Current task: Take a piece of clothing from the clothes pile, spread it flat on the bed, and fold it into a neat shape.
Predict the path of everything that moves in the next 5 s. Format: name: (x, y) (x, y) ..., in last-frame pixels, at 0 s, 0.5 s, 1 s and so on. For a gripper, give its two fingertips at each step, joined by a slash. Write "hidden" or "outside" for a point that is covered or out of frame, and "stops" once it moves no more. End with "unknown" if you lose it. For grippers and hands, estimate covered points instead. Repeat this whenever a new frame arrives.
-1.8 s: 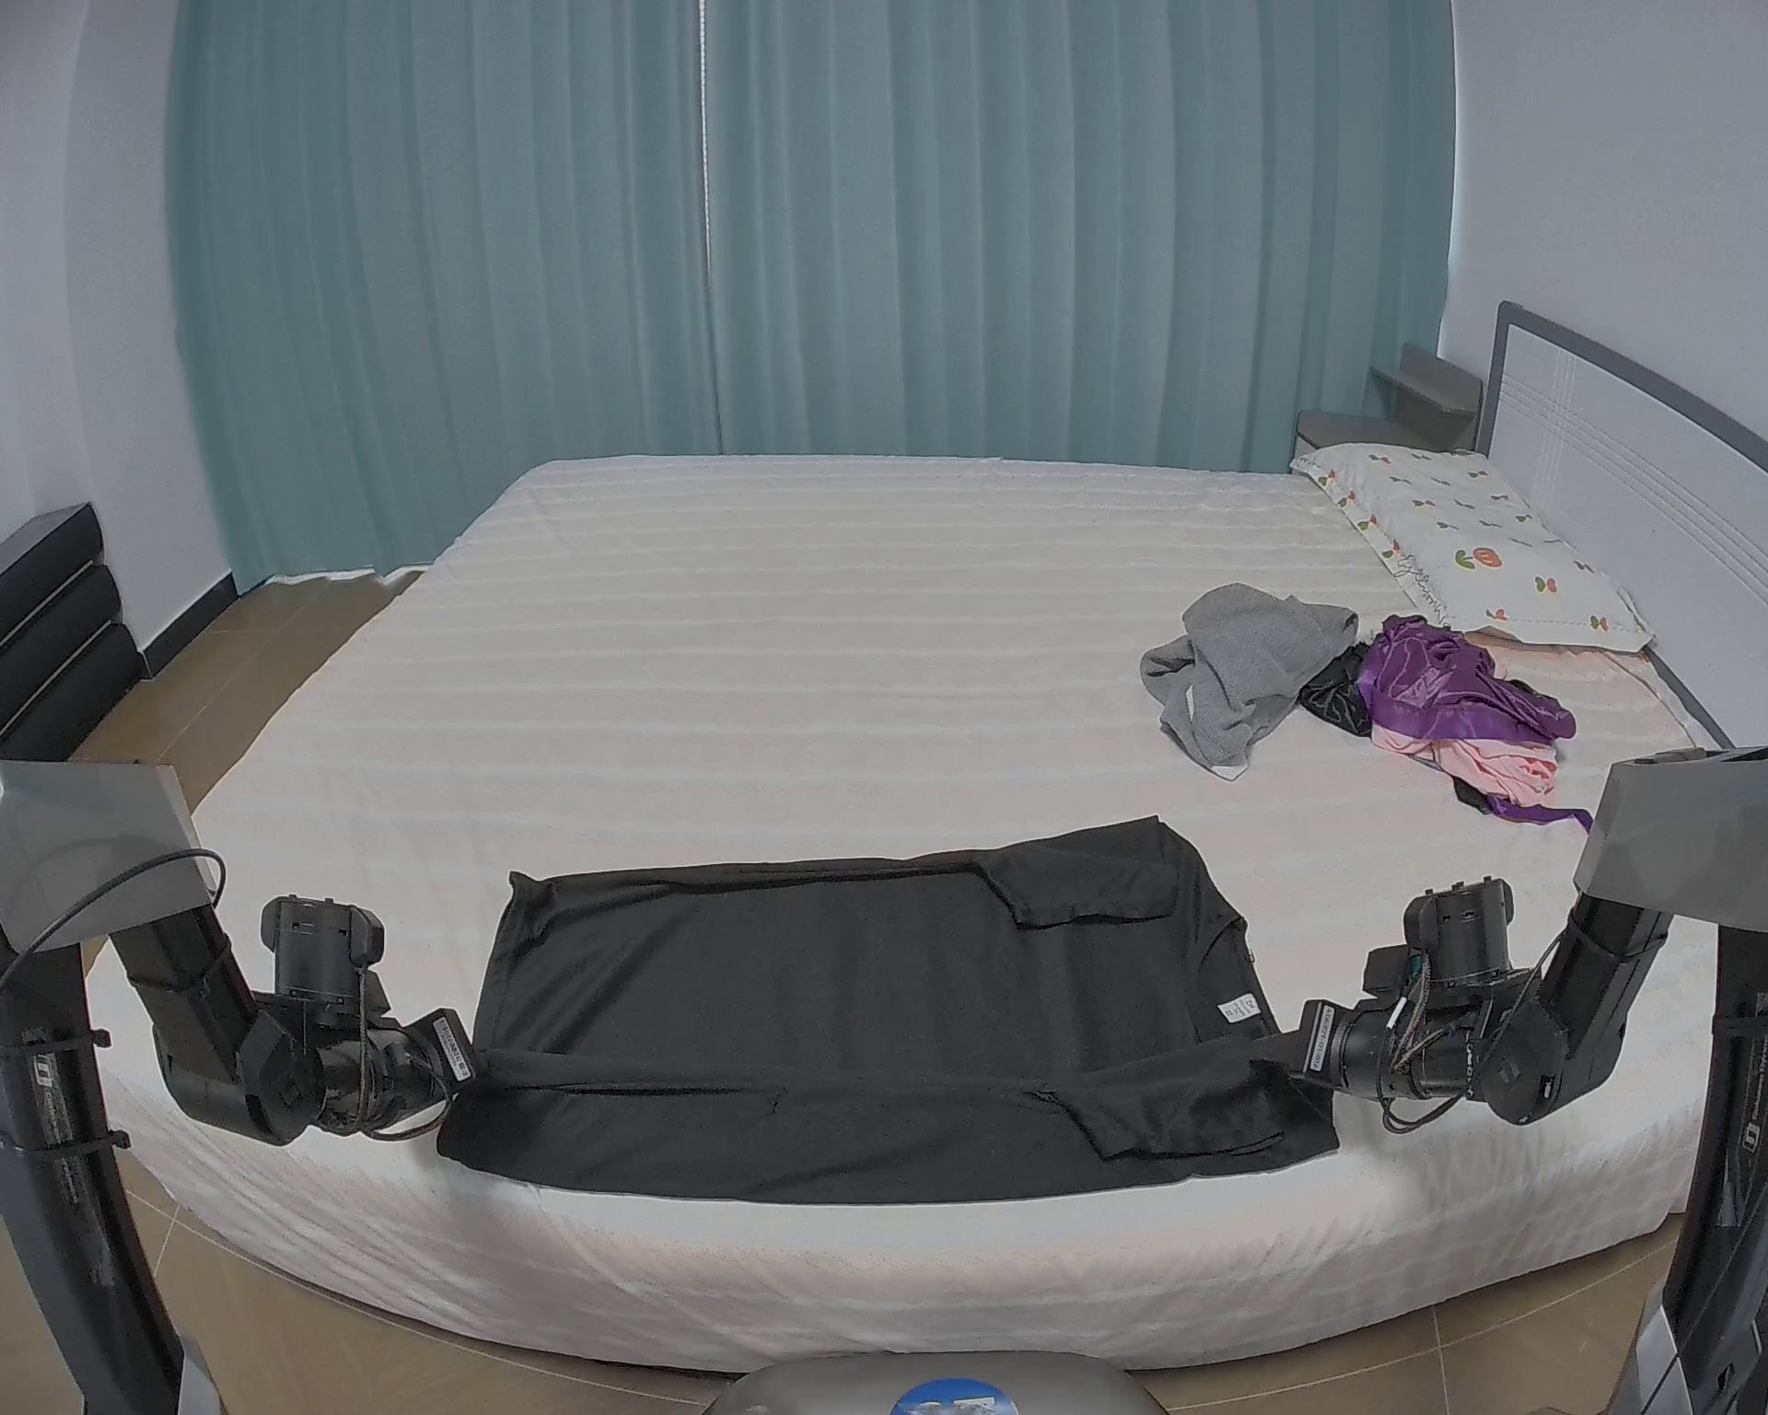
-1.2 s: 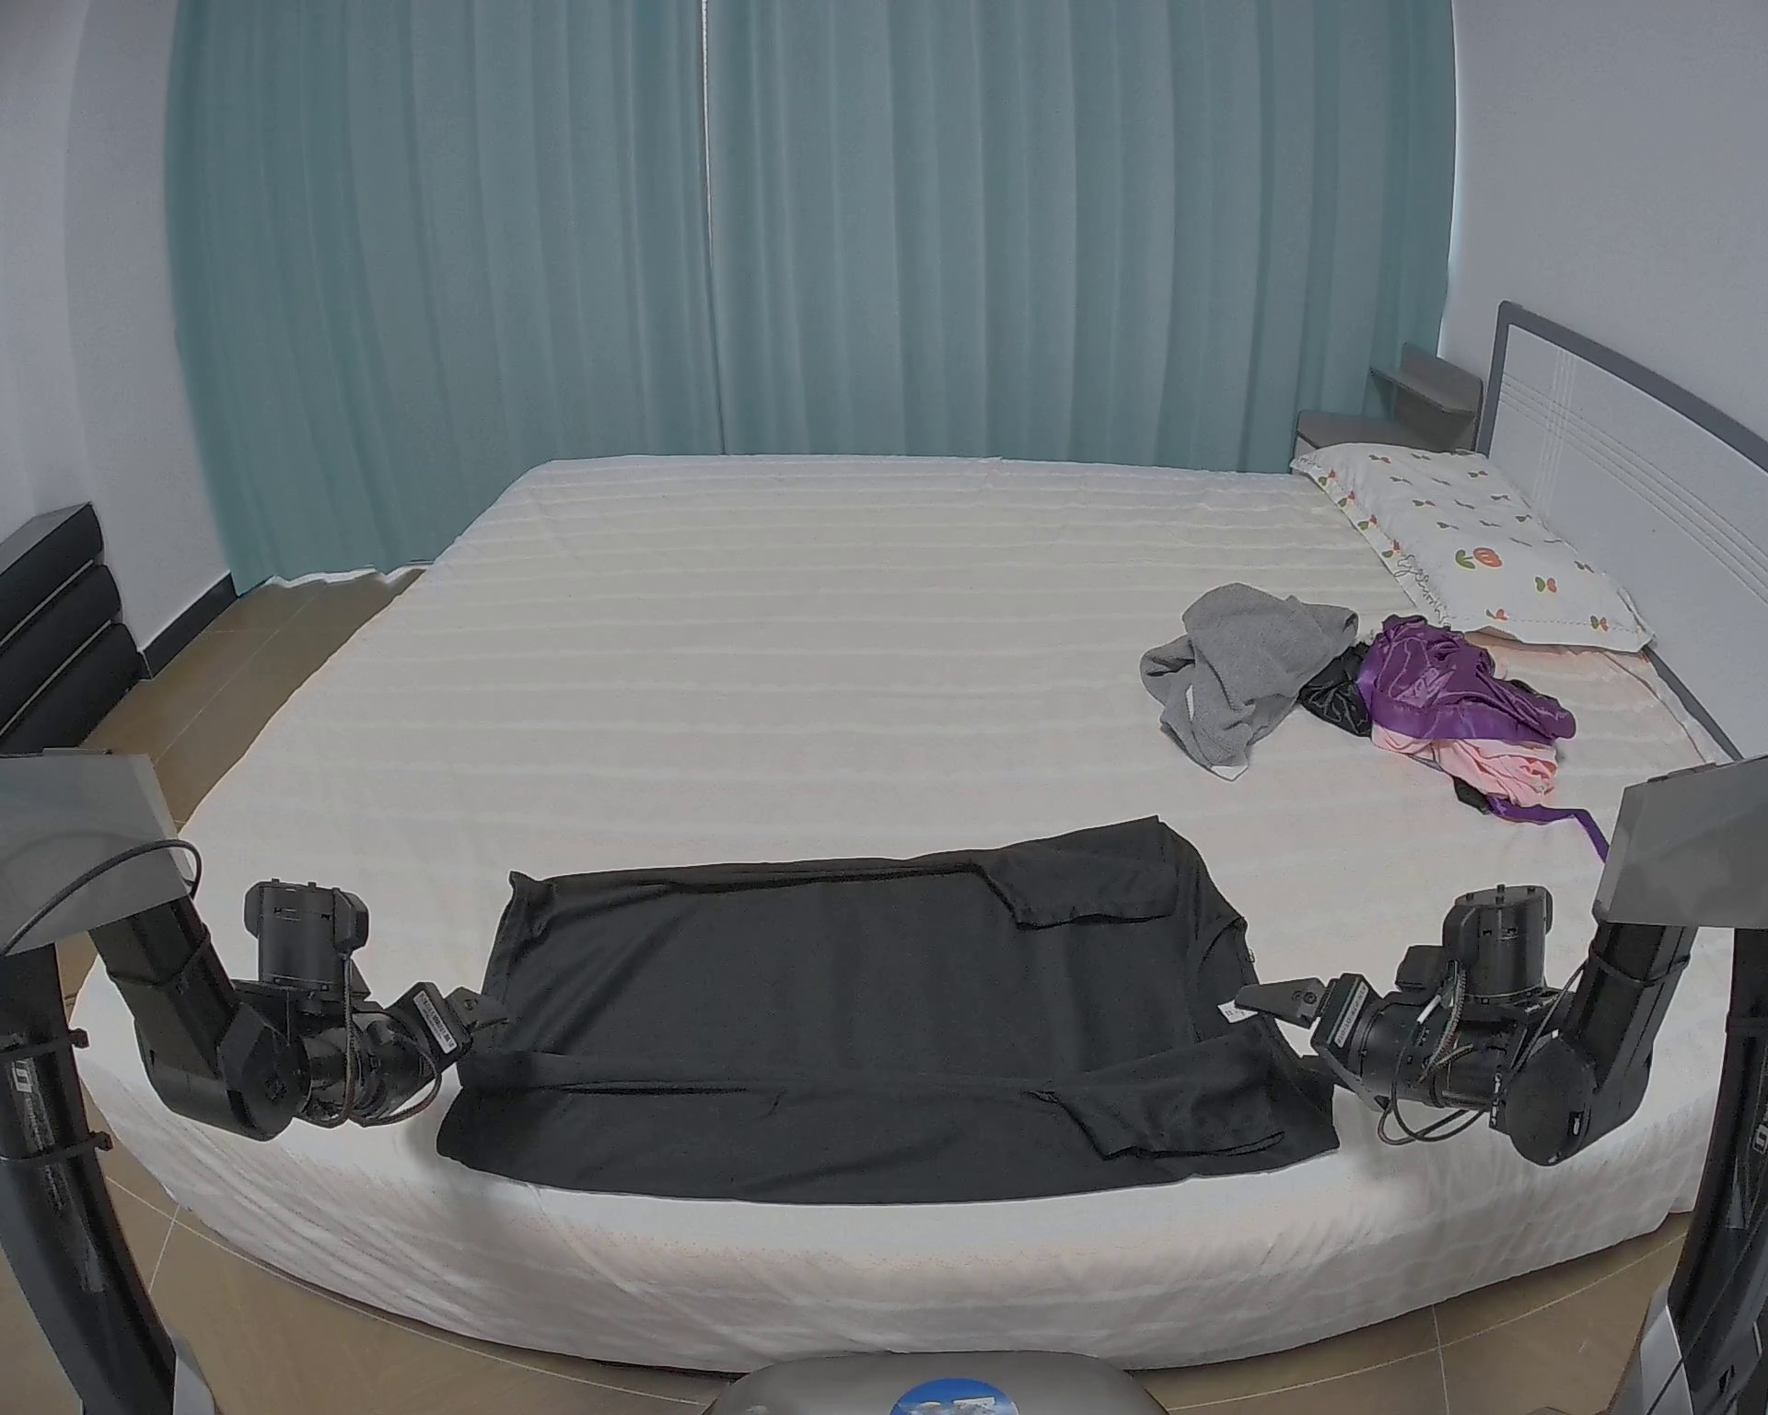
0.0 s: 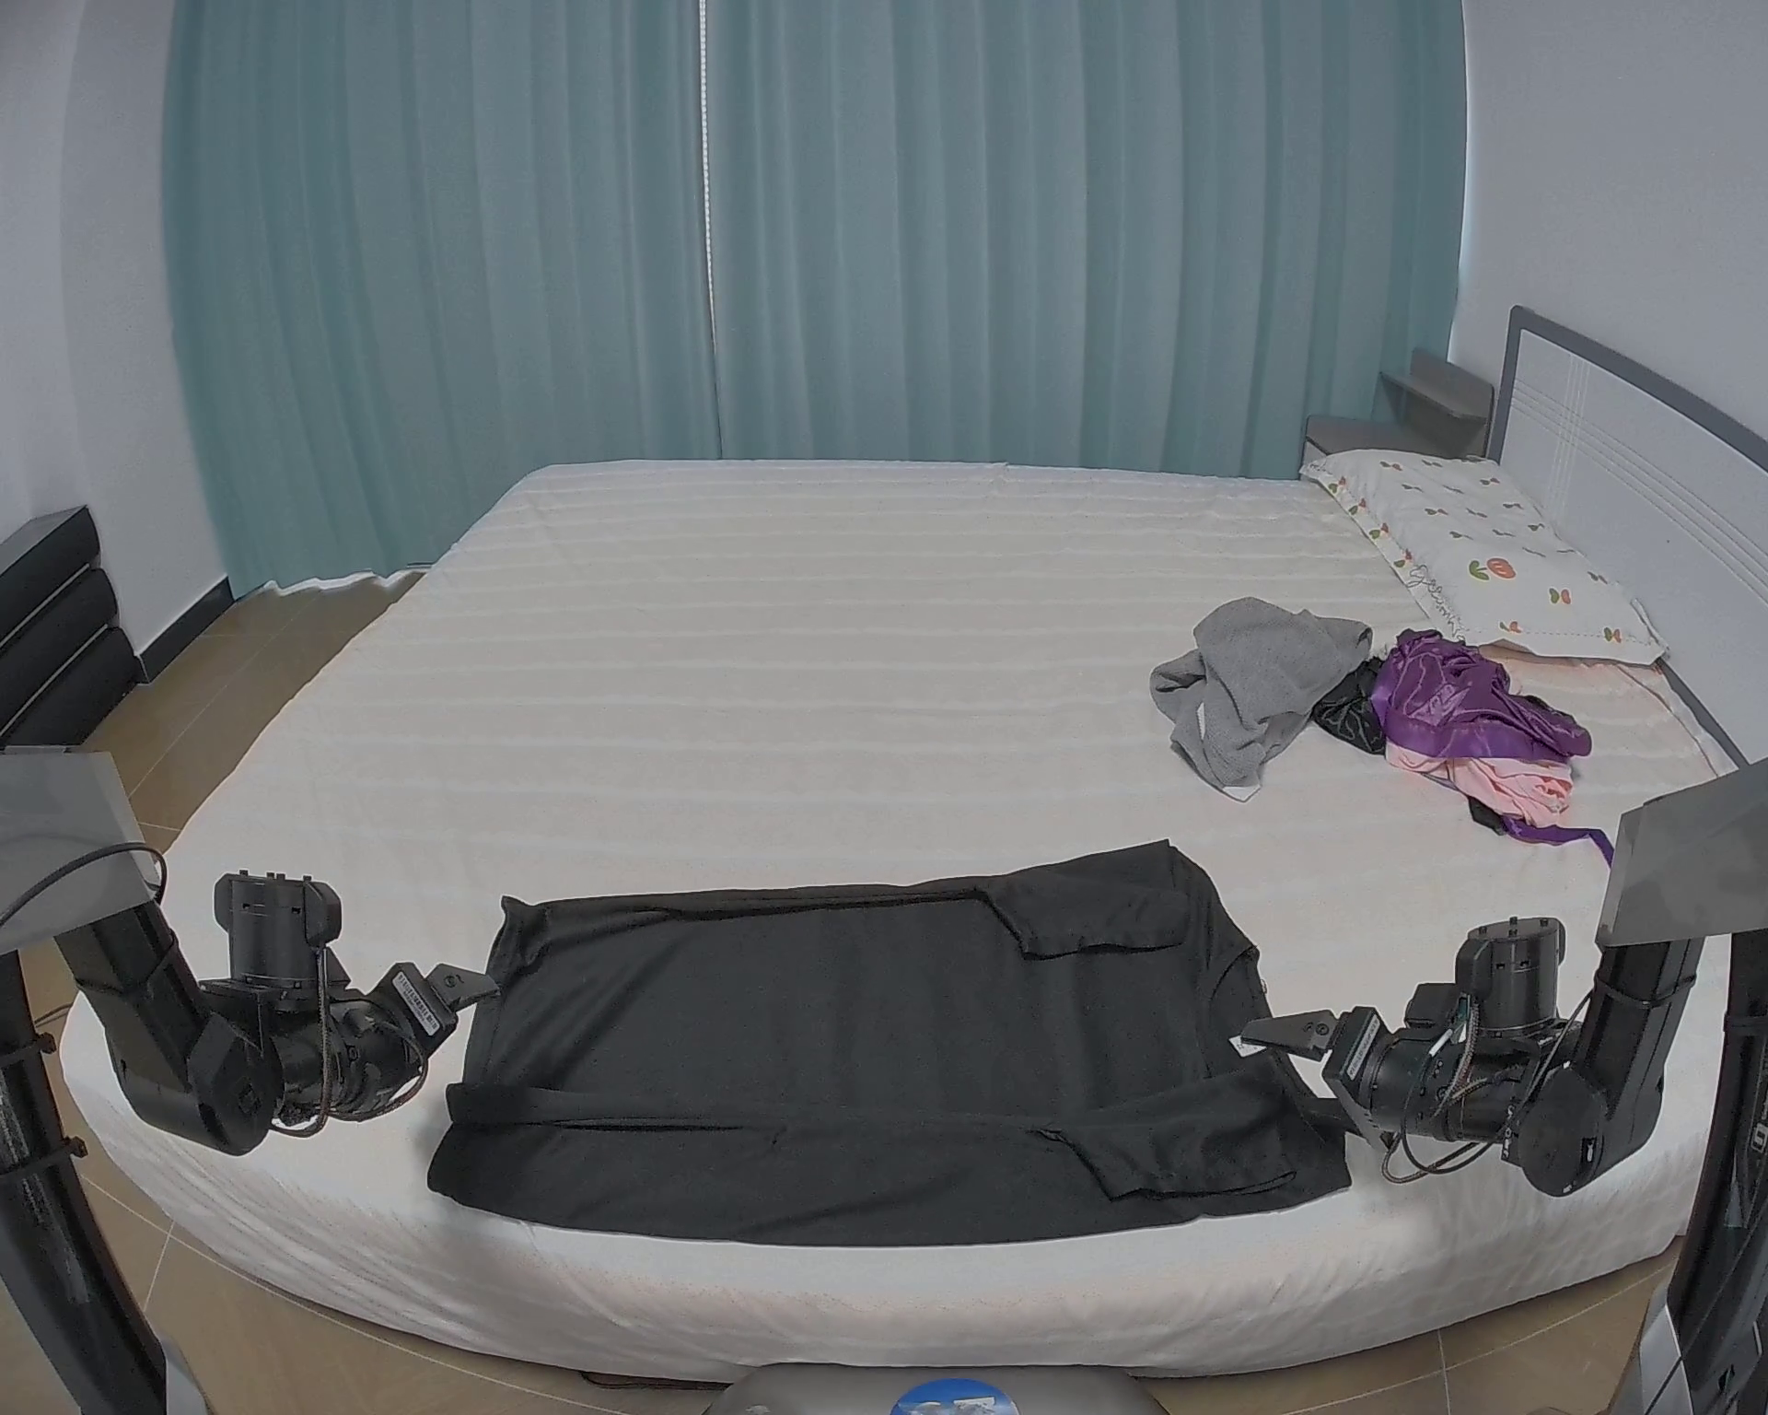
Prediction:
black T-shirt: (887, 1061) (848, 1064) stops
robot's left gripper: (417, 1069)/(492, 992) (453, 1095)/(536, 1022) (477, 1143)/(568, 1078) (461, 1100)/(548, 1031) (421, 1031)/(487, 945) (417, 1058)/(494, 996) (438, 1064)/(478, 1033) (434, 1077)/(439, 1074) (414, 1059)/(419, 1056) stops
robot's right gripper: (1250, 1034)/(1306, 1103) (1250, 1034)/(1306, 1103) (1245, 1042)/(1302, 1109) (1244, 1042)/(1301, 1109) (1244, 1043)/(1301, 1110) (1239, 1047)/(1298, 1113) (1238, 1044)/(1297, 1107) (1234, 1041)/(1295, 1096) (1189, 1048)/(1257, 1091) (1171, 1065)/(1246, 1095) (1208, 1086)/(1212, 1087)

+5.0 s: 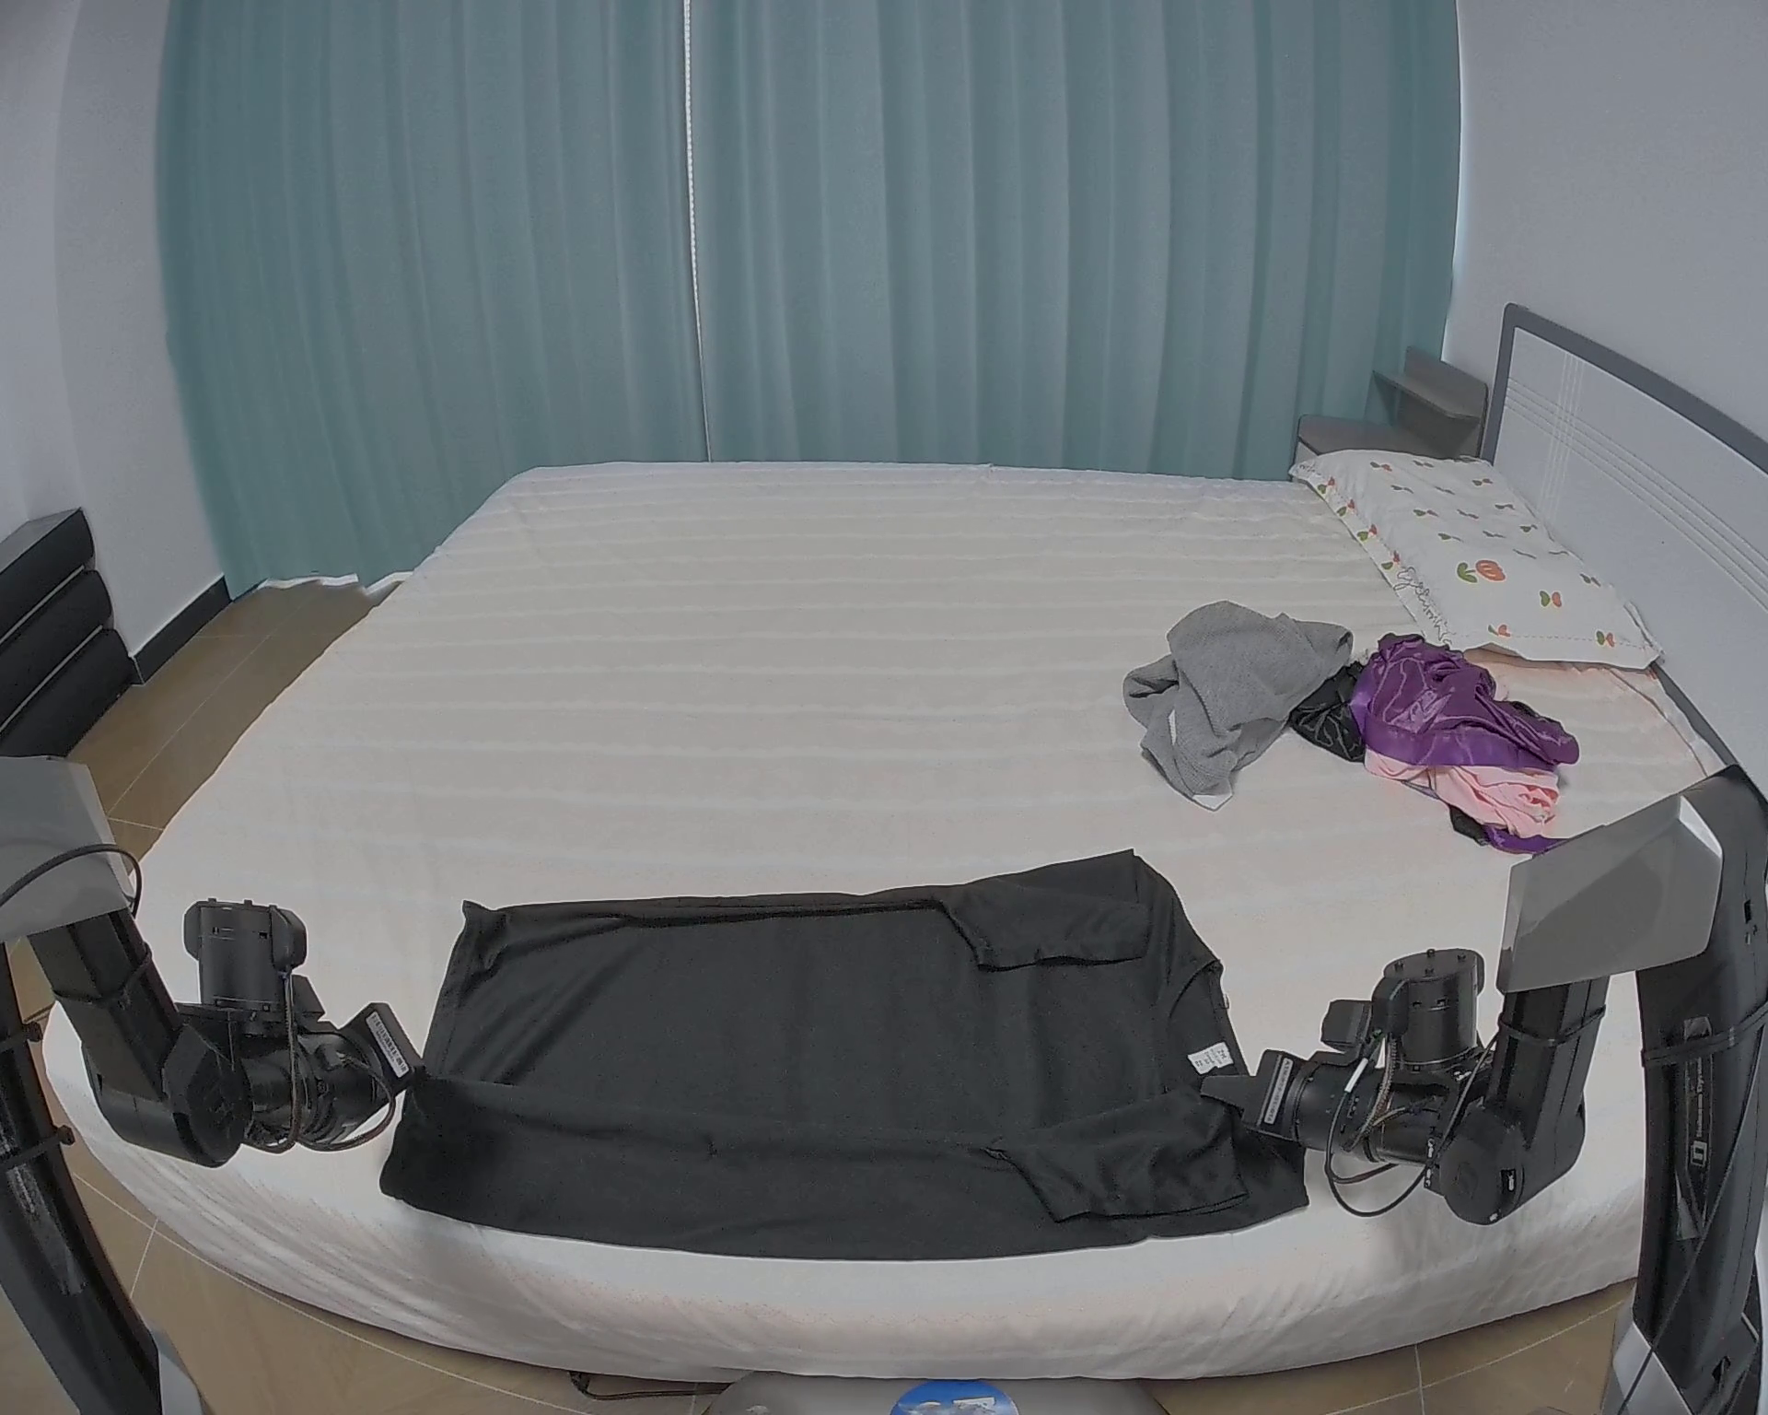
robot's left gripper: (417, 1072)/(422, 1068) (411, 1082)/(416, 1078) (376, 1083)/(381, 1079) (350, 1117)/(354, 1114) (361, 1133)/(367, 1129) (377, 1085)/(382, 1081) (404, 1091)/(409, 1087) (416, 1103)/(420, 1100) (383, 1133)/(461, 1072) (360, 1108)/(426, 1032) (357, 1094)/(412, 1006)
robot's right gripper: (1208, 1086)/(1212, 1087) (1247, 1072)/(1251, 1073) (1295, 1104)/(1299, 1106) (1310, 1122)/(1313, 1123) (1306, 1136)/(1310, 1137) (1265, 1073)/(1269, 1074) (1239, 1058)/(1243, 1060) (1231, 1069)/(1236, 1070) (1194, 1041)/(1267, 1078) (1220, 1047)/(1280, 1098) (1223, 1045)/(1281, 1099)

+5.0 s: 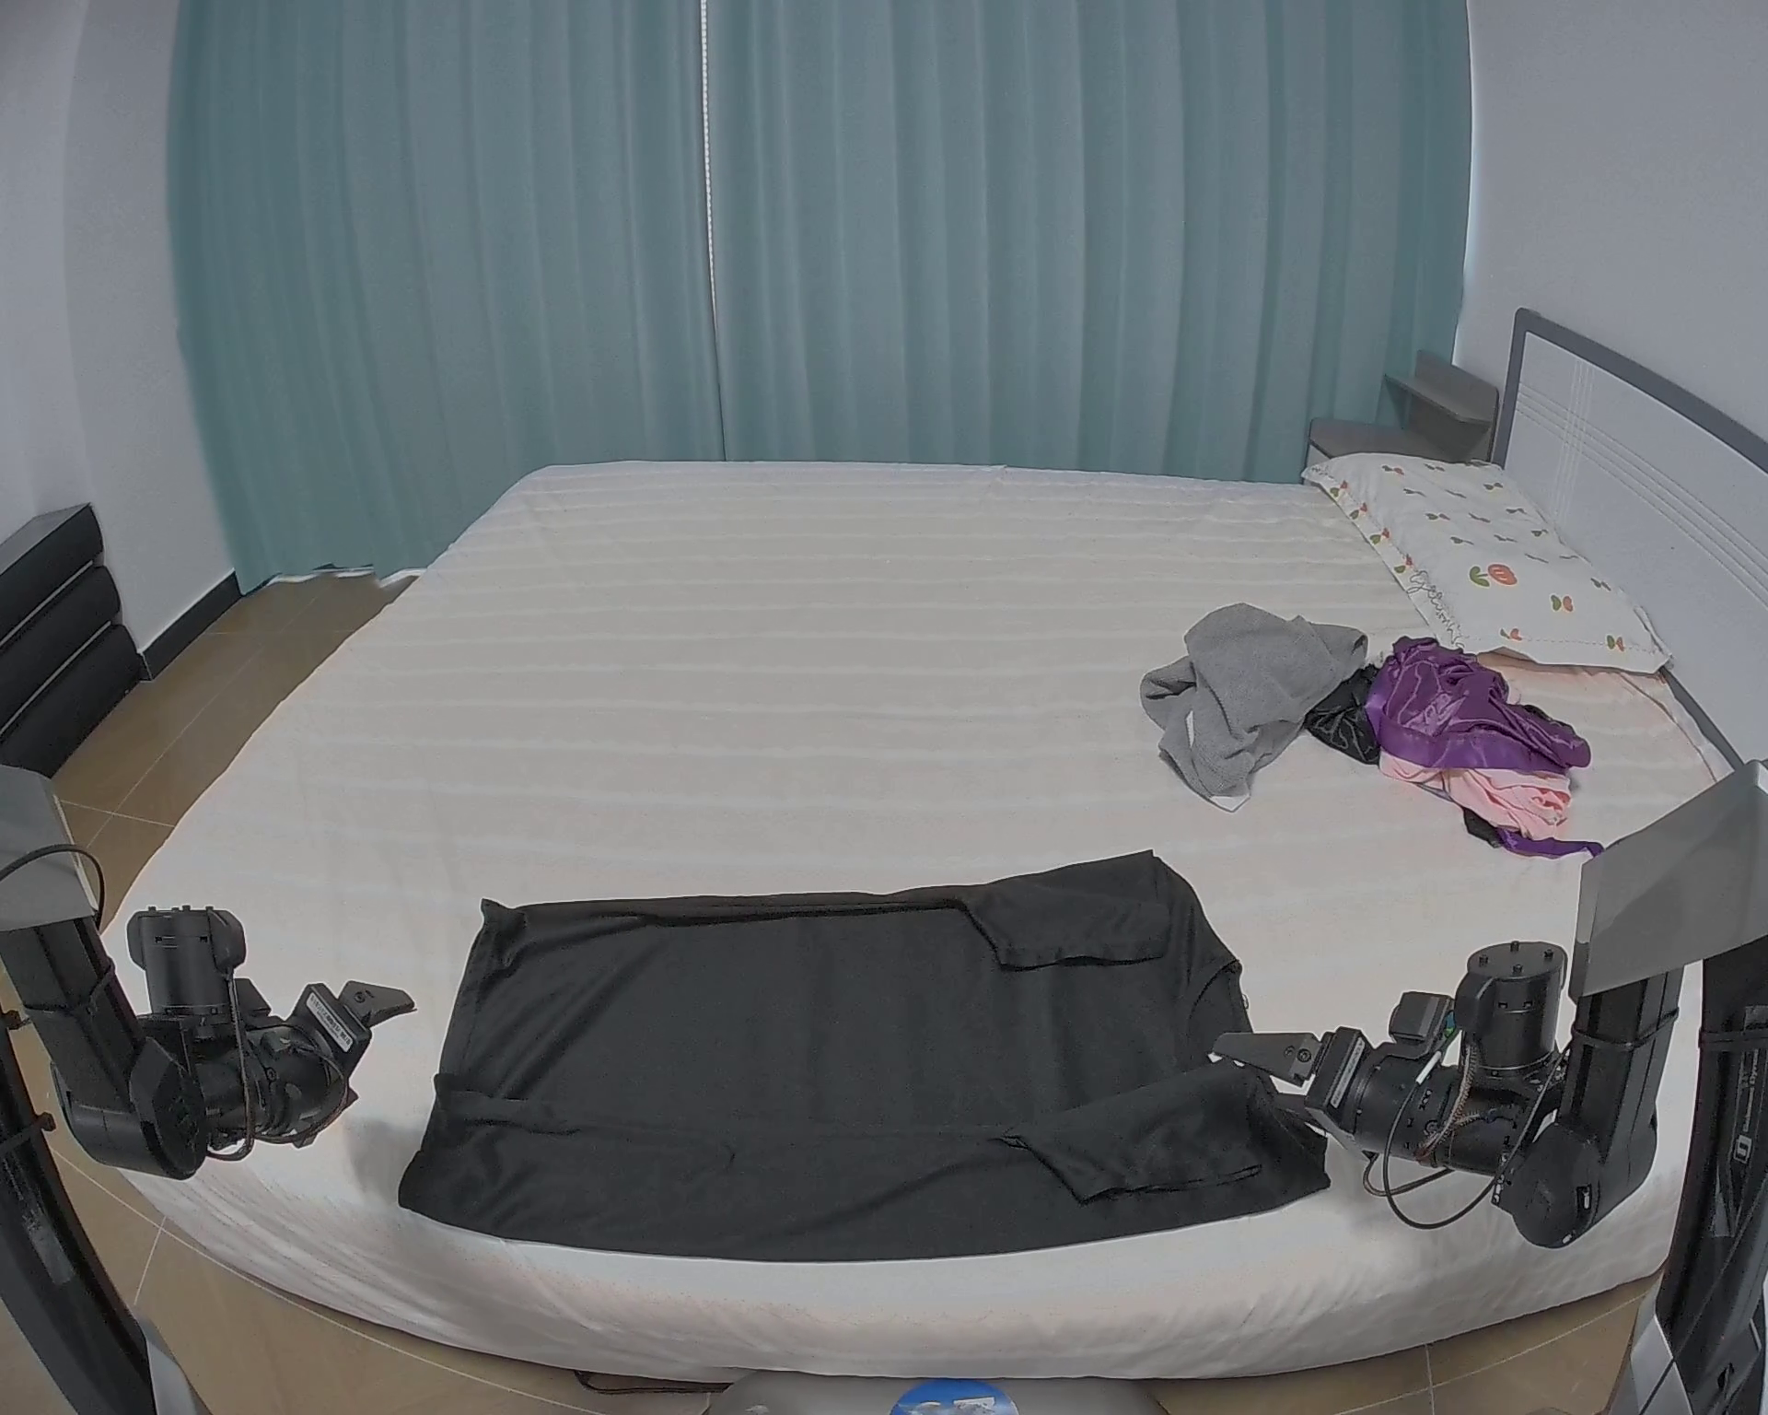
black T-shirt: (867, 1070) (879, 1094) (879, 1111) (879, 1111) (879, 1111) (876, 1108) (870, 1100) (870, 1102) (872, 1100) stops
robot's left gripper: (357, 1094)/(412, 1006) (368, 1090)/(420, 1002) (380, 1040)/(435, 954) (438, 932)/(506, 859) (468, 953)/(541, 895) (482, 889)/(486, 885) (465, 871)/(469, 866) (470, 890)/(473, 886) stops
robot's right gripper: (1223, 1045)/(1281, 1099) (1224, 1046)/(1281, 1100) (1224, 1047)/(1282, 1101) (1225, 1049)/(1283, 1103) (1221, 1059)/(1280, 1113) (1200, 1001)/(1264, 1053) (1129, 928)/(1212, 973) (1041, 944)/(1133, 988) (1025, 943)/(1118, 987) (1043, 725)/(1114, 790) (1089, 782)/(1167, 835)

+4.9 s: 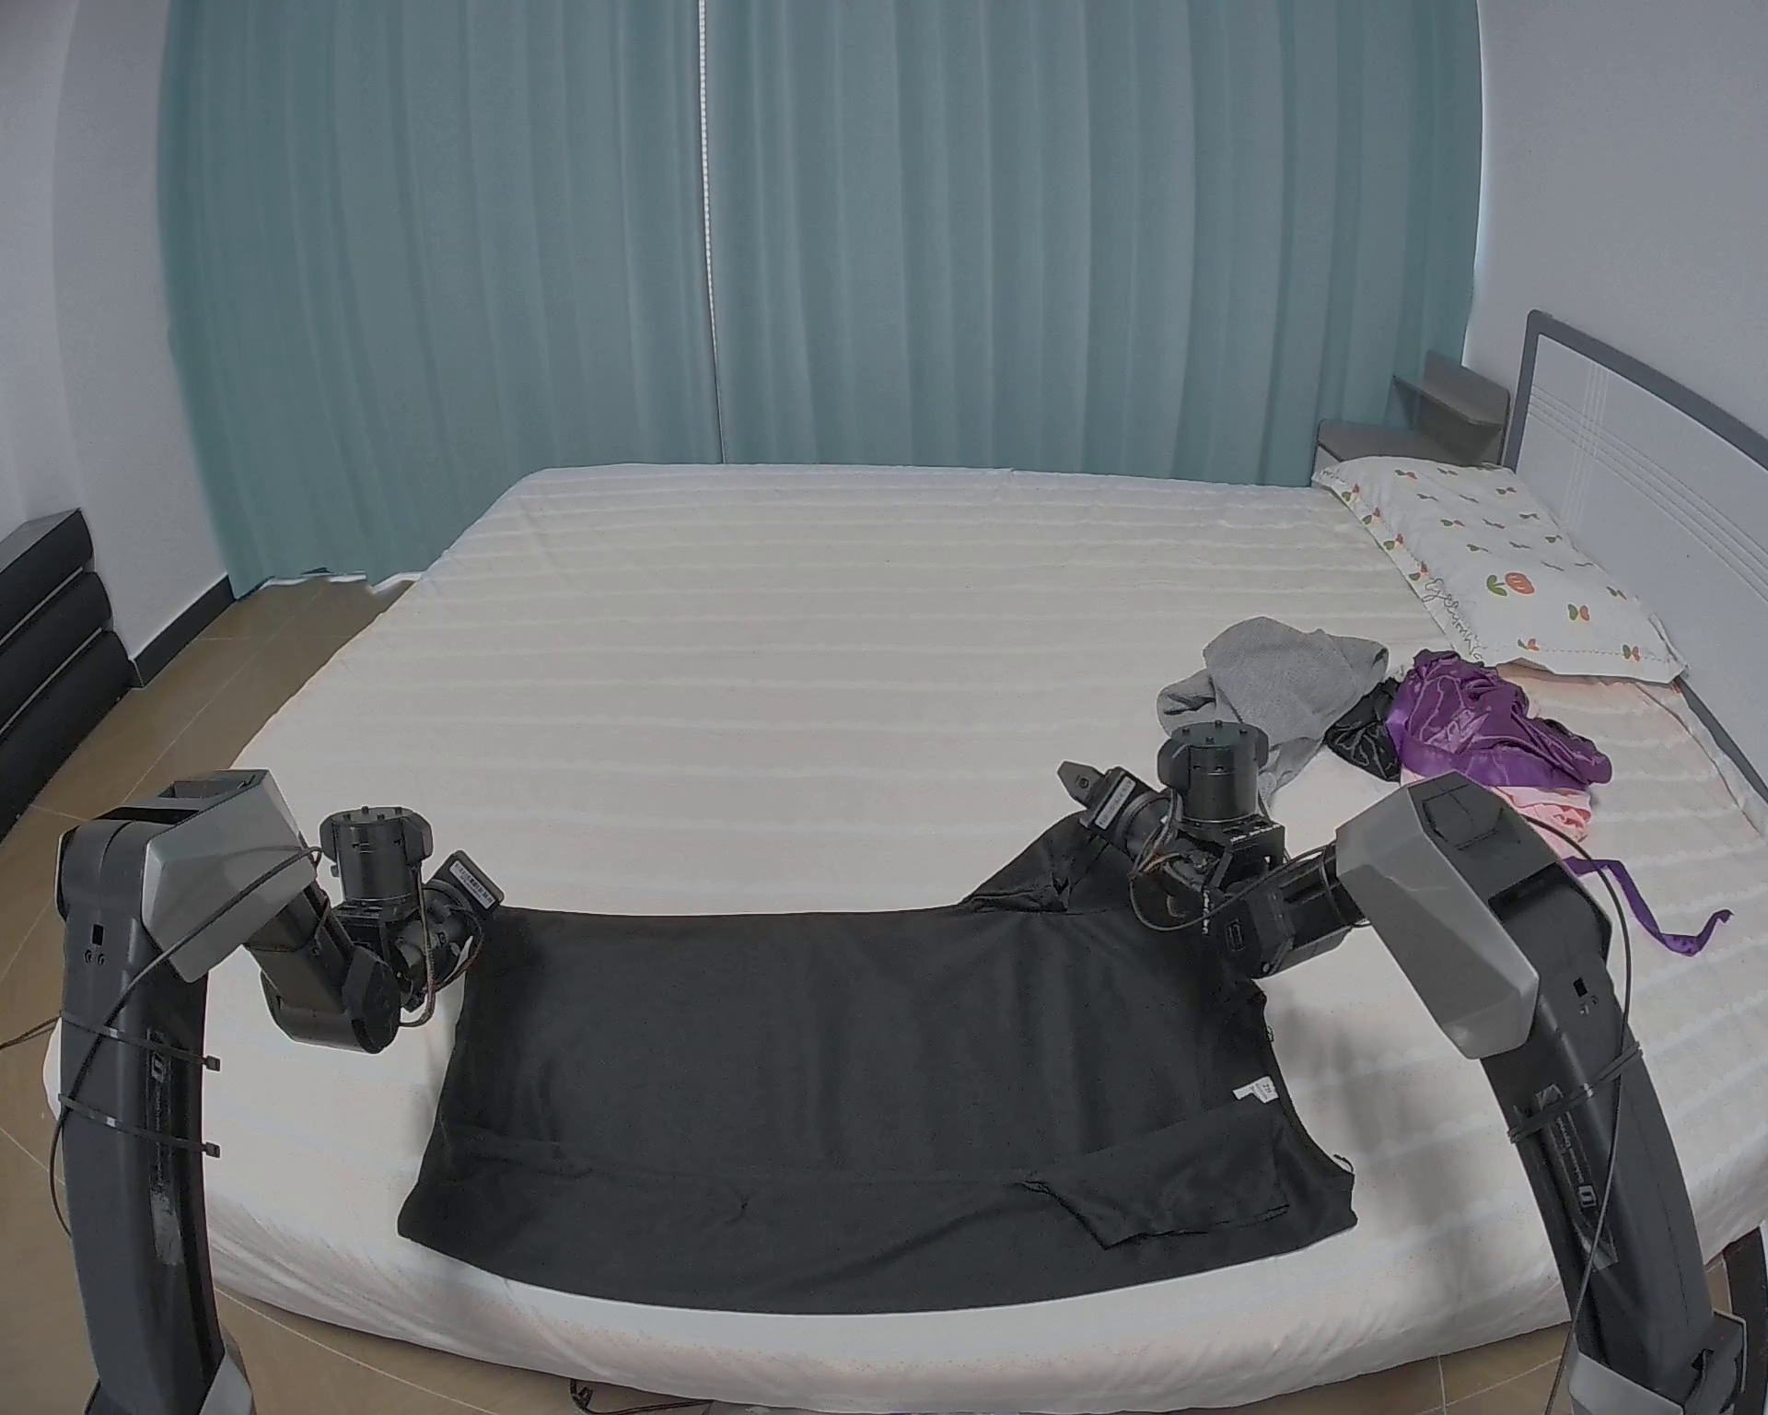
robot's left gripper: (472, 897)/(476, 893) (472, 898)/(476, 894) (472, 899)/(476, 895) (472, 893)/(475, 889) (466, 883)/(469, 879) (469, 889)/(473, 885) (471, 885)/(474, 882) (455, 869)/(458, 865) (431, 848)/(434, 844) (439, 846)/(443, 841) (485, 907)/(546, 838)
robot's right gripper: (1080, 772)/(1157, 827) (1134, 822)/(1211, 874) (1133, 850)/(1197, 890) (1174, 871)/(1178, 874) (1157, 861)/(1203, 889) (1143, 873)/(1179, 895) (1171, 882)/(1176, 885) (1197, 848)/(1202, 851) (1224, 834)/(1228, 838) (1234, 850)/(1238, 853) (1224, 875)/(1228, 879)

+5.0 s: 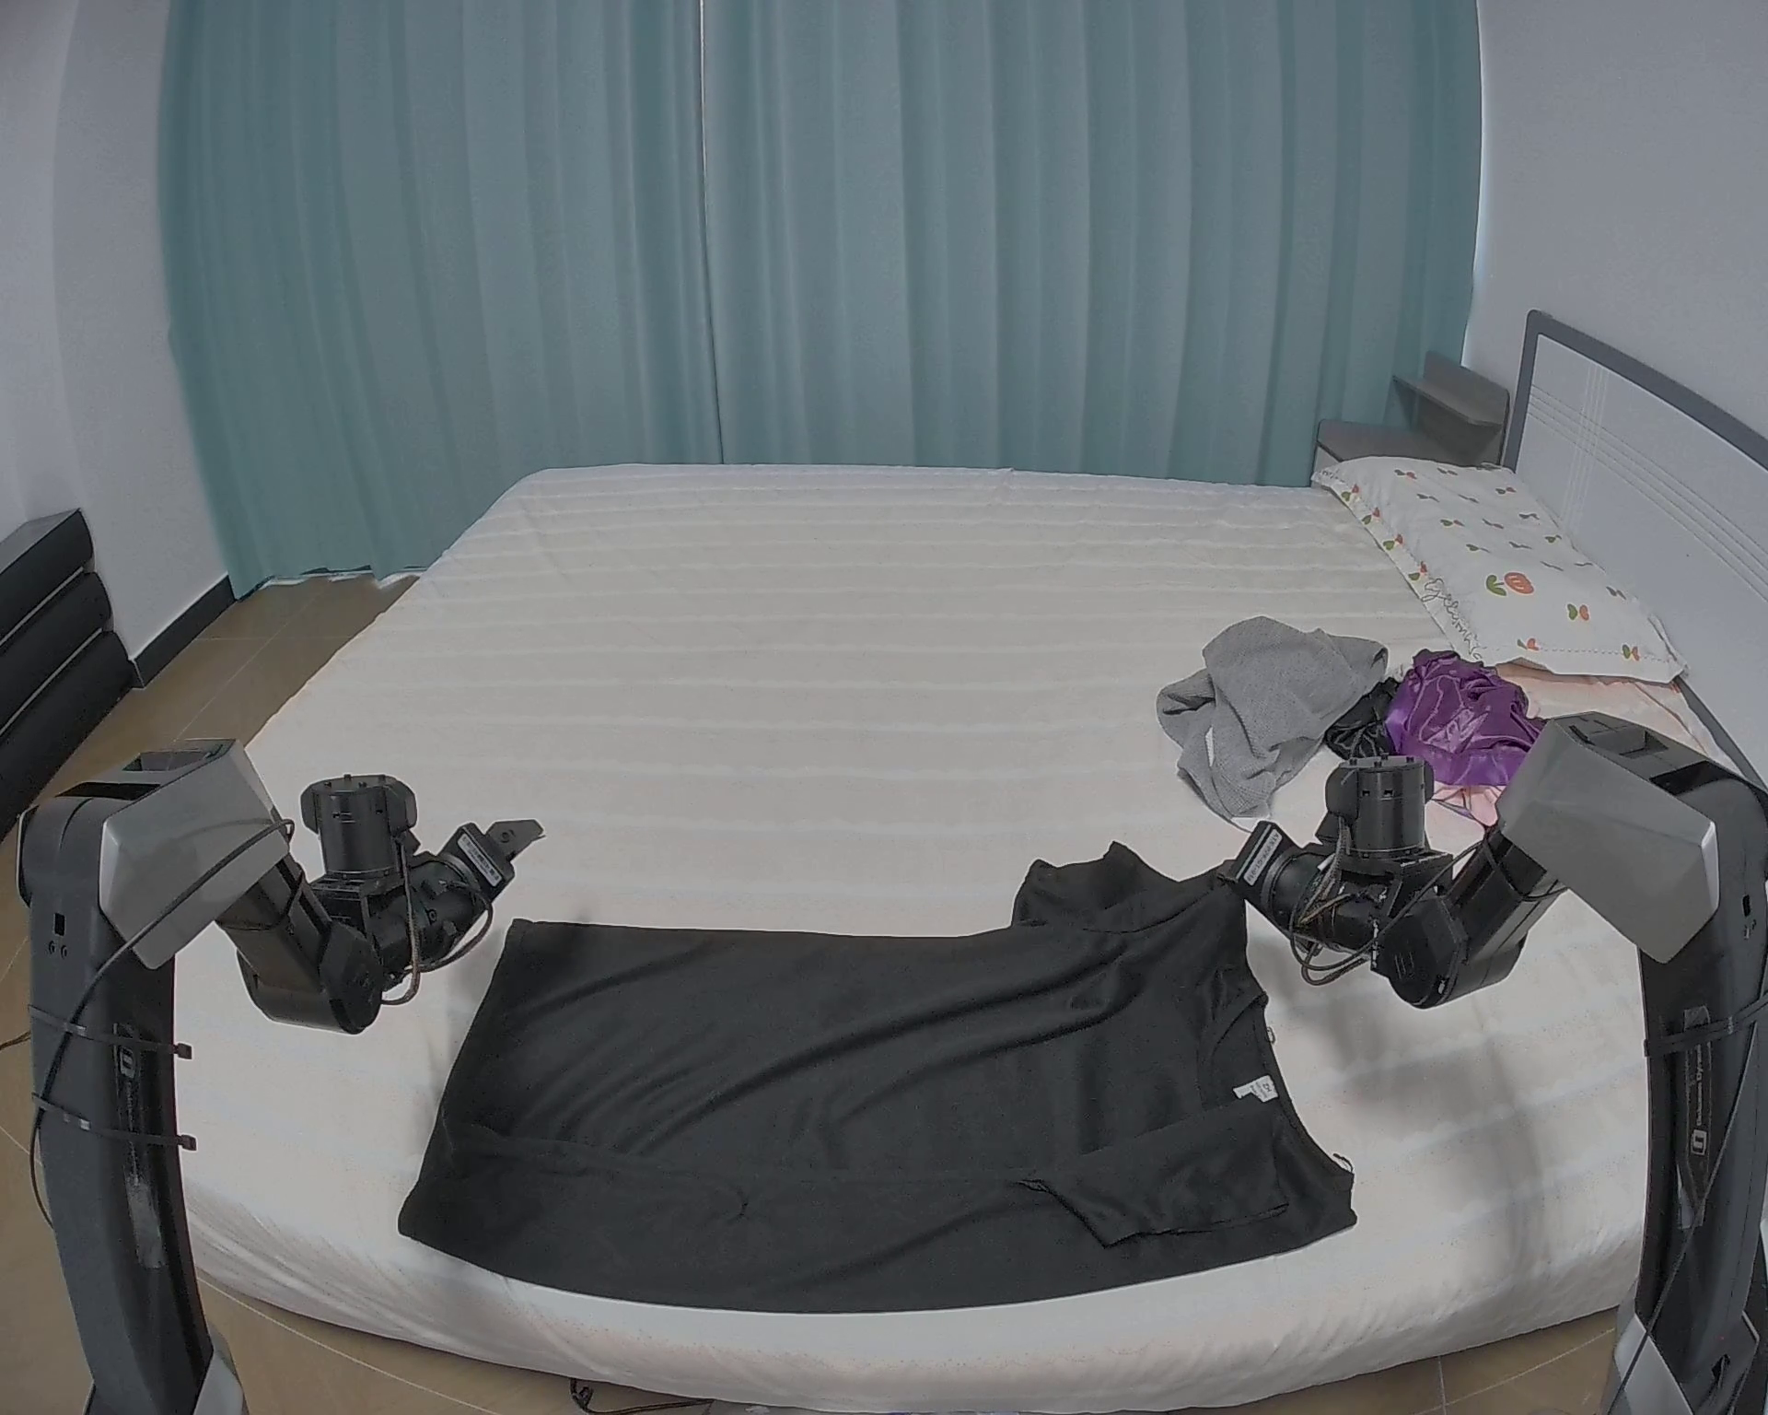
black T-shirt: (892, 1100) (892, 1100) (892, 1100) (890, 1100) (882, 1092) (873, 1082) (864, 1072) (864, 1076) (865, 1084) (869, 1101) (872, 1120)
robot's left gripper: (480, 901)/(538, 834) (506, 933)/(579, 880) (504, 937)/(579, 885) (516, 908)/(521, 905) (478, 888)/(482, 885) (440, 850)/(444, 846) (427, 836)/(431, 832) (415, 832)/(419, 828) (414, 875)/(418, 871) (408, 895)/(412, 891) (410, 959)/(414, 955)
robot's right gripper: (1225, 873)/(1229, 877) (1219, 886)/(1223, 890) (1216, 888)/(1221, 891) (1218, 891)/(1223, 895) (1219, 884)/(1223, 888) (1223, 854)/(1227, 858) (1238, 856)/(1242, 859) (1241, 846)/(1245, 849) (1244, 866)/(1248, 870) (1251, 885)/(1255, 889) (1262, 967)/(1267, 970)

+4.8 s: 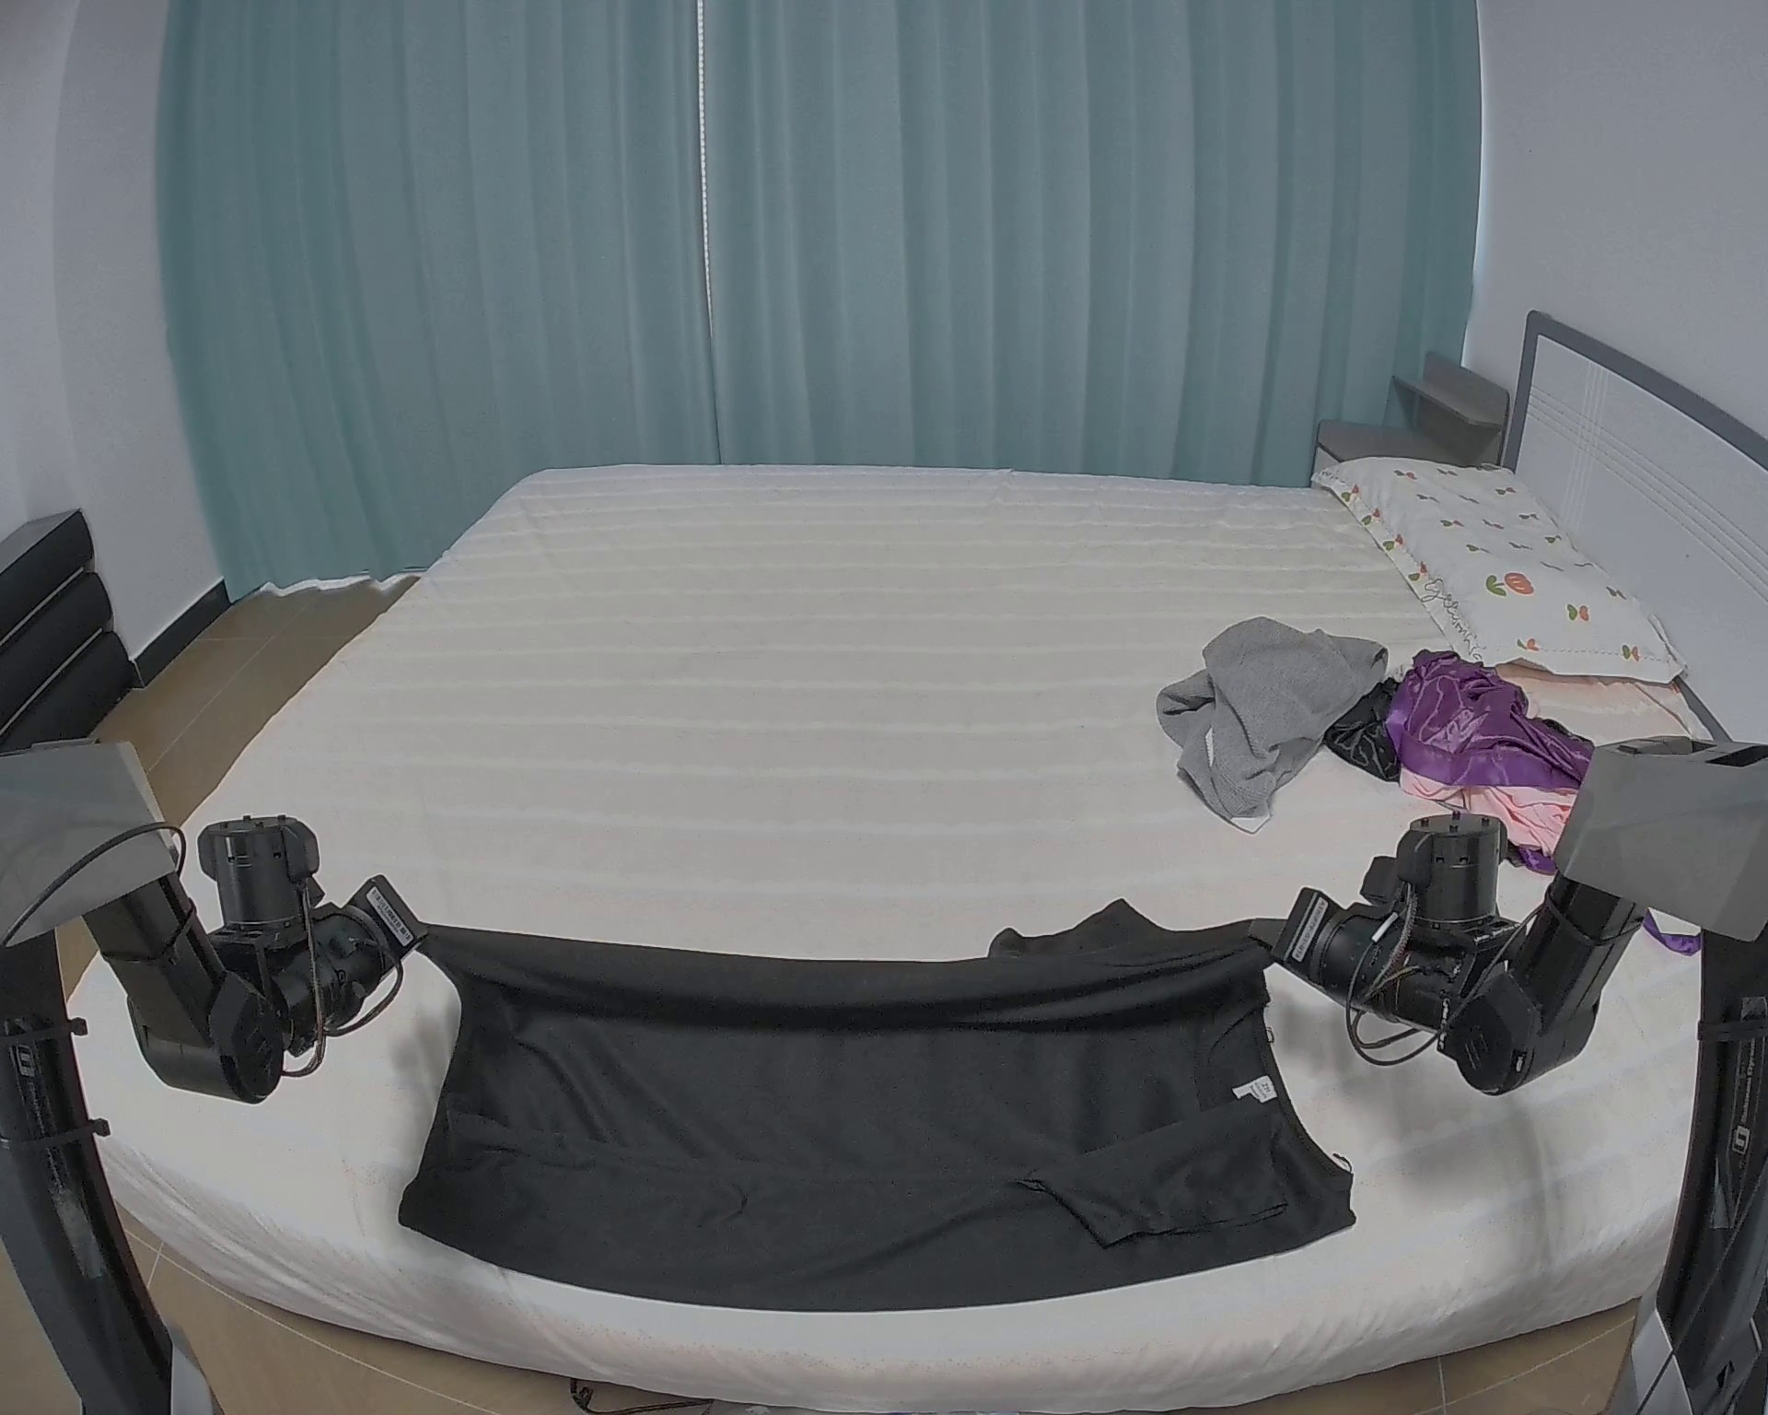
robot's left gripper: (406, 926)/(410, 922) (405, 989)/(409, 985) (405, 1029)/(409, 1026) (419, 1079)/(423, 1076) (386, 1100)/(465, 1046) (407, 1006)/(485, 950) (456, 997)/(467, 991) (453, 994)/(457, 990) (453, 998)/(457, 995) (450, 990)/(454, 987) (447, 978)/(457, 968)
robot's right gripper: (1260, 929)/(1264, 932) (1274, 1000)/(1279, 1003) (1269, 1049)/(1274, 1050) (1261, 1075)/(1266, 1077) (1231, 1056)/(1312, 1082) (1241, 991)/(1317, 1027) (1228, 967)/(1298, 1014) (1218, 973)/(1290, 1019) (1247, 995)/(1252, 998) (1265, 966)/(1270, 970) (1261, 964)/(1274, 972)

